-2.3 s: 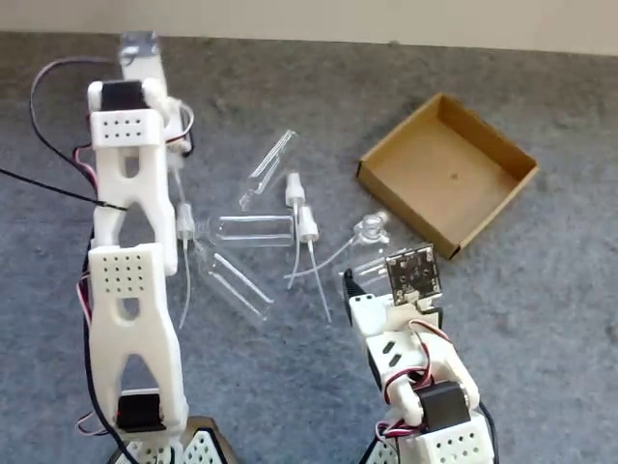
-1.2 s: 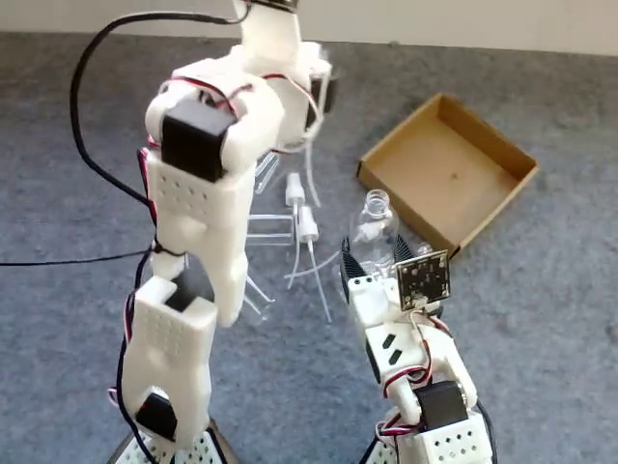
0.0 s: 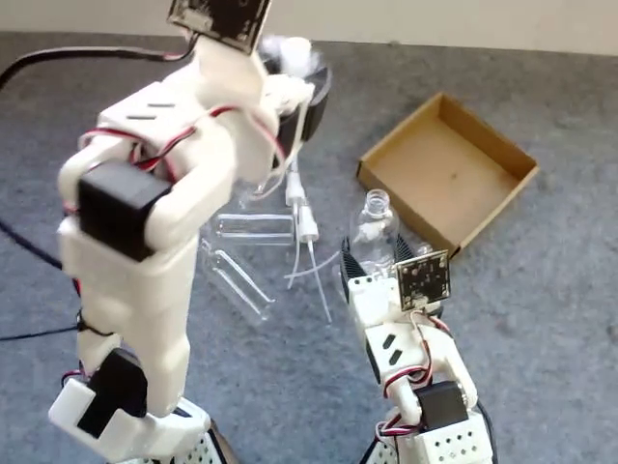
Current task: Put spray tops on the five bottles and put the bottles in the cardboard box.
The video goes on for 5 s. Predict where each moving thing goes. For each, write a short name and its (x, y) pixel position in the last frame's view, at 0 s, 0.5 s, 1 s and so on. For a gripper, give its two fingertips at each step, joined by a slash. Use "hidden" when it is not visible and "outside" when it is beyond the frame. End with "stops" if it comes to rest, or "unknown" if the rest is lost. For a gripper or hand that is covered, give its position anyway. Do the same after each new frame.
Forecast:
white spray top with tube: (297, 97) (272, 130) (247, 163) (194, 222) (166, 252) (166, 252) (164, 255) (166, 256) (164, 268) (160, 287) (162, 287)
white spray top with tube: (185, 251) (185, 251) (185, 251) (185, 251) (185, 251) (185, 251) (184, 252) (184, 253) (189, 220) (209, 168) (299, 100)
left gripper: (274, 46)/(319, 64) (296, 38)/(337, 56) (318, 29)/(356, 48) (235, 85)/(266, 93) (162, 157)/(193, 157) (159, 200)/(191, 200) (168, 223)/(196, 223) (175, 228)/(198, 228) (181, 190)/(201, 190) (200, 126)/(222, 126) (273, 56)/(312, 61)

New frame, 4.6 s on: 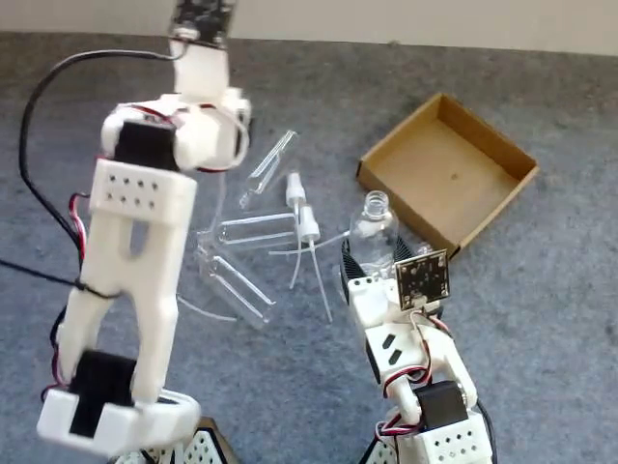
white spray top with tube: (222, 160) (319, 85) (354, 72) (343, 120) (346, 112) (359, 135) (369, 182) (373, 201) (374, 201) (375, 200) (378, 197)
left gripper: (214, 111)/(238, 112) (288, 43)/(330, 48) (313, 25)/(361, 23) (306, 81)/(350, 83) (307, 72)/(354, 72) (324, 96)/(366, 104) (346, 154)/(385, 162) (350, 185)/(394, 193) (345, 192)/(394, 209) (316, 208)/(363, 223) (251, 235)/(285, 234)

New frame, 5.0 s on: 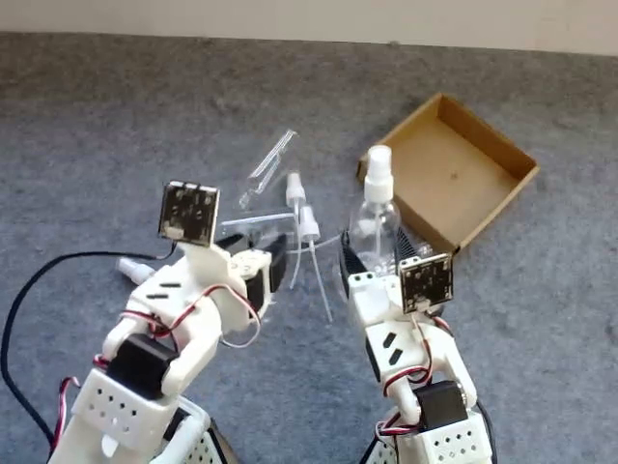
clear plastic bottle: (375, 233) (406, 202) (438, 172) (456, 131) (456, 94) (453, 77) (457, 84) (458, 103) (456, 111) stops
white spray top with tube: (378, 197) (415, 164) (452, 130) (470, 92) (466, 60) (462, 43) (469, 52) (468, 74) (464, 83) stops
left gripper: (251, 235)/(285, 234) (251, 241)/(280, 239) (251, 247)/(276, 244) (252, 249)/(275, 246) (254, 244)/(276, 241) stops
right gripper: (345, 231)/(401, 228) (375, 198)/(433, 200) (406, 165)/(464, 172) (425, 135)/(479, 141) (426, 110)/(475, 111) (425, 85)/(472, 87) (432, 84)/(477, 87) (432, 102)/(476, 105) (430, 109)/(474, 112) stops

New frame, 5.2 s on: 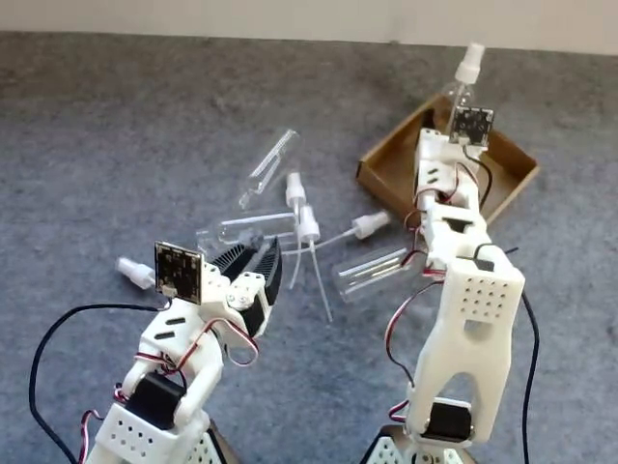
clear plastic bottle: (457, 112) (462, 97) (461, 101) (457, 118) (456, 119) (458, 120) (459, 120) (469, 97) (488, 59) (506, 38) (498, 39)
white spray top with tube: (465, 83) (474, 69) (472, 74) (469, 91) (468, 93) (468, 92) (468, 92) (480, 68) (502, 28) (517, 7) (512, 5)
right gripper: (431, 109)/(475, 112) (439, 86)/(482, 95) (437, 90)/(480, 100) (435, 106)/(478, 116) (435, 110)/(477, 118) (436, 111)/(479, 117) (437, 112)/(480, 116) (446, 88)/(491, 95) (463, 50)/(510, 62) (480, 31)/(527, 46) (458, 44)/(523, 56)

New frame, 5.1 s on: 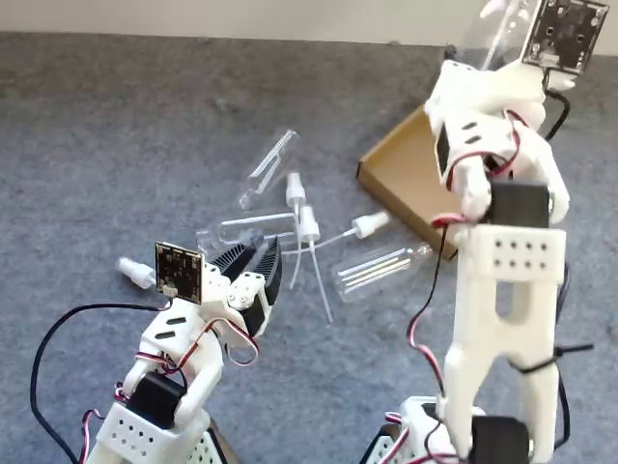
clear plastic bottle: (495, 41) (494, 81) (466, 139) (436, 176) (395, 194) (353, 213) (345, 223) (350, 235) (348, 235) (422, 208) (453, 164)
white spray top with tube: (510, 6) (521, 27) (479, 79) (444, 121) (398, 146) (352, 172) (350, 184) (368, 211) (371, 220) (447, 196) (472, 141)
left gripper: (255, 240)/(276, 237) (255, 240)/(276, 237) (285, 259)/(307, 259) (309, 275)/(331, 278) (318, 281)/(339, 288) (327, 287)/(348, 297) (331, 290)/(351, 301) (327, 279)/(350, 289) (324, 276)/(347, 284) (324, 276)/(346, 283) (296, 256)/(319, 258)
right gripper: (452, 48)/(521, 60) (448, 85)/(517, 102) (418, 146)/(492, 148) (393, 184)/(459, 180) (355, 201)/(418, 193) (317, 219)/(377, 206) (306, 223)/(372, 215) (311, 230)/(384, 231) (311, 230)/(386, 234) (386, 191)/(459, 212) (420, 149)/(484, 165)

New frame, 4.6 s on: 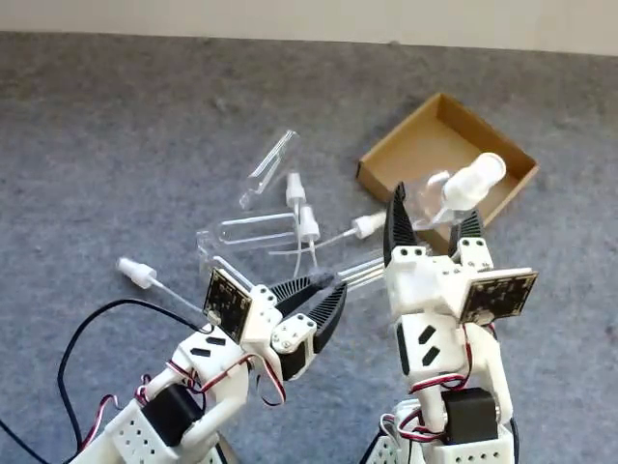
clear plastic bottle: (436, 202) (457, 155) (457, 129) (456, 107) (448, 104) (448, 103) (458, 111) stops
white spray top with tube: (463, 191) (474, 129) (471, 103) (467, 83) (459, 80) (458, 80) (468, 87) stops
left gripper: (323, 276)/(346, 283) (289, 251)/(312, 251) stops
right gripper: (401, 183)/(474, 208) (425, 140)/(487, 155) (428, 121)/(483, 133) (428, 106)/(479, 115) (423, 106)/(471, 110) (424, 105)/(470, 109) (434, 112)/(479, 117) (434, 112)/(479, 117) (431, 112)/(478, 116) (430, 112)/(479, 117) (430, 112)/(483, 118)

